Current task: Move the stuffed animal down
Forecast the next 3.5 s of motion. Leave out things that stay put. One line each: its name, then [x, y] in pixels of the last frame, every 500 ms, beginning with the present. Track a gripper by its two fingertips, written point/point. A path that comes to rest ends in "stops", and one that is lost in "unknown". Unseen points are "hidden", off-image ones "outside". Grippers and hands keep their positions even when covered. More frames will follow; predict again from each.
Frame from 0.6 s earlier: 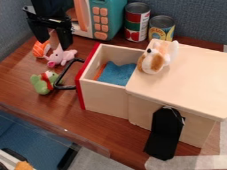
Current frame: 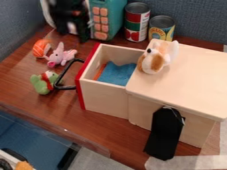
brown and white plush dog: [158, 57] [158, 57] [158, 57] [155, 54] [138, 42] [107, 22] [86, 30] [81, 43]
black robot gripper: [62, 34]/[83, 42] [100, 38]/[120, 51] [138, 43]/[157, 59] [151, 53]/[167, 67] [137, 42]/[146, 51] [106, 22]/[115, 29] [85, 28]/[92, 35] [79, 41]/[86, 47]

